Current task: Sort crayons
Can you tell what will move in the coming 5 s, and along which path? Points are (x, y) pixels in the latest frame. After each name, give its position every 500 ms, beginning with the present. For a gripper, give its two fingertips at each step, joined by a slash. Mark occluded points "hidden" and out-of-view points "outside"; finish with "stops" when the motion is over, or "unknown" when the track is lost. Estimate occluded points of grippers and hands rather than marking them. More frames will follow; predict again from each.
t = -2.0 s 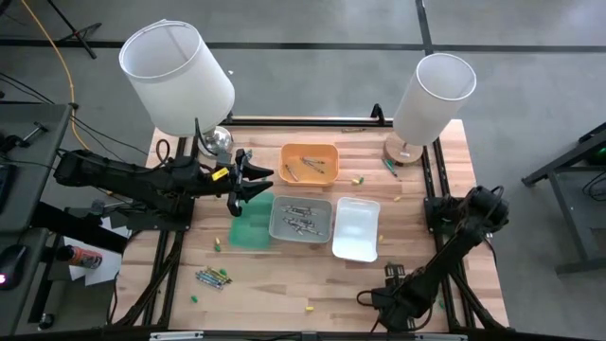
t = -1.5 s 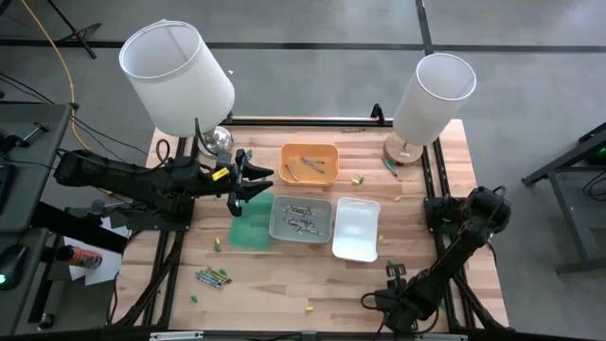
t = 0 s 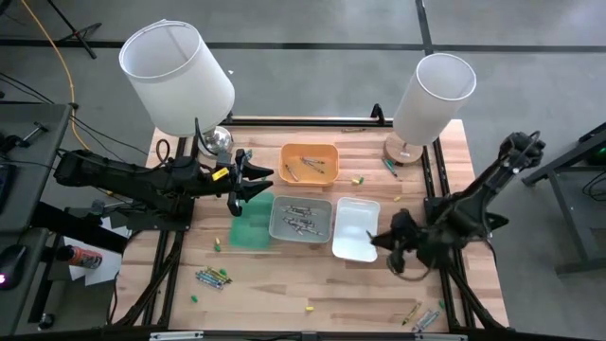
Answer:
yellow crayon: (371, 240) (329, 192) (315, 189) (332, 210) (352, 228) (356, 231) (341, 233) stops
robot's left gripper: (274, 173)/(273, 182) (274, 173)/(273, 182) (274, 173)/(273, 182) (274, 173)/(273, 182) (274, 173)/(273, 182) (274, 173)/(273, 182) (274, 173)/(273, 183) (274, 173)/(273, 182) (274, 173)/(273, 182) (231, 250)/(228, 259) (212, 297)/(209, 305)
robot's right gripper: (372, 240)/(372, 240) (330, 190)/(330, 190) (315, 188)/(315, 188) (323, 204)/(323, 204) (354, 225)/(354, 225) (354, 225)/(355, 225) (348, 220)/(355, 218) (326, 181)/(327, 172) (322, 184)/(323, 174) (320, 178)/(323, 169) (320, 176)/(323, 167)

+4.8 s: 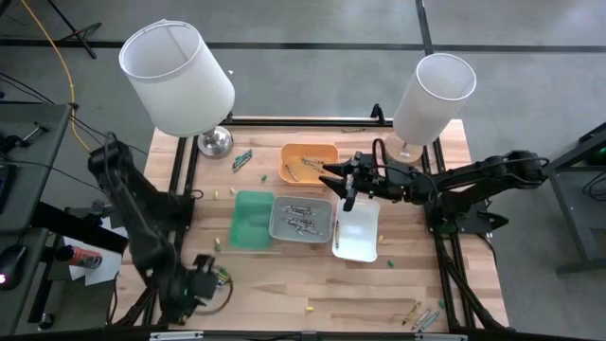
gray crayon: hidden hidden hidden hidden hidden hidden (259, 202) (283, 188) (292, 186) (300, 153) (299, 170)
robot's left gripper: (210, 296)/(206, 305) (213, 290)/(210, 298) (214, 287)/(211, 295) (215, 285)/(211, 293) (213, 290)/(212, 291) (212, 300)/(212, 300) (253, 214)/(253, 214) (288, 181)/(288, 181) (293, 182)/(293, 182) (299, 151)/(299, 151) (302, 162)/(302, 162)

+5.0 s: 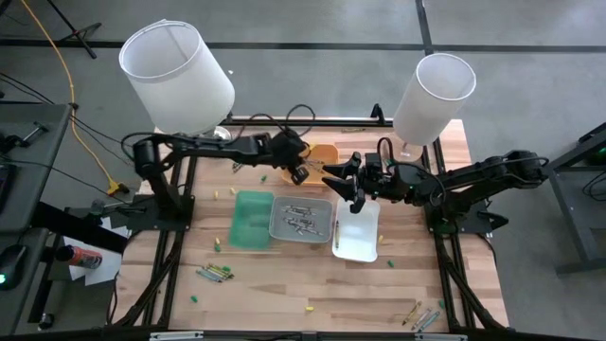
yellow crayon: (412, 314) (412, 314) (412, 314) (412, 314) (412, 314) hidden hidden hidden hidden hidden (350, 219)
robot's left gripper: (302, 162)/(302, 162) (303, 158)/(307, 164) (288, 163)/(289, 173) (271, 172)/(270, 182) stops
robot's right gripper: (323, 178)/(323, 168) (323, 178)/(323, 168) (323, 178)/(323, 168) (323, 178)/(323, 168) (318, 187)/(318, 178) (374, 292)/(374, 279) (419, 327)/(413, 312) (413, 318)/(408, 304) (406, 305)/(405, 304) (390, 269)/(390, 268) (345, 217)/(345, 217)

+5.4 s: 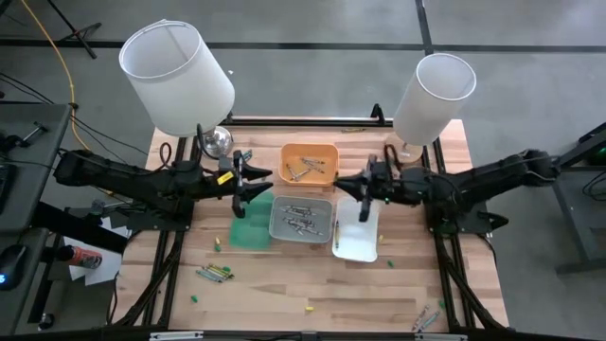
yellow crayon: (335, 182) (340, 191) (344, 200) (348, 209) (349, 218) (350, 227) (350, 233) (342, 233) stops
robot's right gripper: (335, 181)/(335, 181) (325, 185)/(325, 185) (327, 190)/(327, 190) (356, 210)/(356, 210) (362, 215)/(362, 215) (352, 231)/(352, 231) (352, 229)/(355, 229) (347, 213)/(354, 211) (327, 179)/(330, 167) (328, 170)/(332, 158) (328, 170)/(332, 159)

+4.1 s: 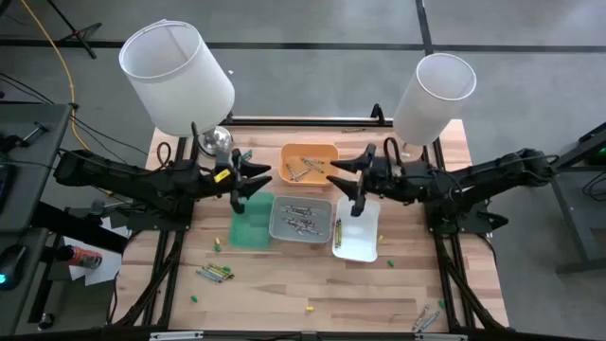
robot's left gripper: (271, 169)/(272, 178) (271, 171)/(272, 180) (271, 170)/(272, 179) (253, 222)/(251, 232) (210, 267)/(206, 276) (218, 262)/(216, 269) (216, 262)/(214, 269) (217, 263)/(214, 270) (219, 263)/(216, 270) (218, 260)/(215, 268) (216, 263)/(216, 265)

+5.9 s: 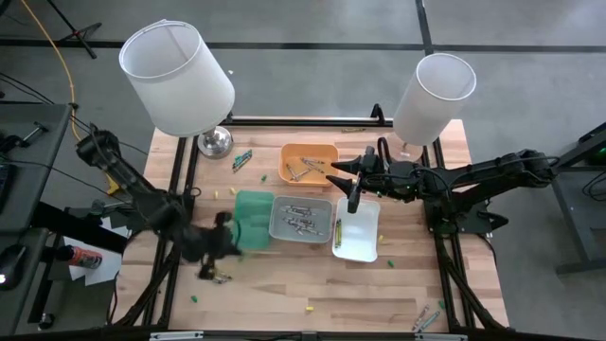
yellow crayon: (241, 253) (289, 182) (305, 172) (312, 176) (312, 176) (316, 179) (336, 192) (347, 220) hidden (351, 234) (352, 235)
robot's left gripper: (243, 252)/(243, 252) (291, 181)/(291, 181) (311, 186)/(311, 186) (311, 184)/(311, 184) (311, 184)/(311, 184) (303, 178)/(303, 182) (257, 164)/(259, 171) stops
robot's right gripper: (327, 176)/(331, 165) (327, 173)/(331, 163) (319, 180)/(321, 170) (312, 179)/(314, 171) (310, 177)/(311, 174) (312, 173)/(312, 172) (338, 177)/(338, 177) (348, 224)/(348, 224) (352, 232)/(353, 232) stops

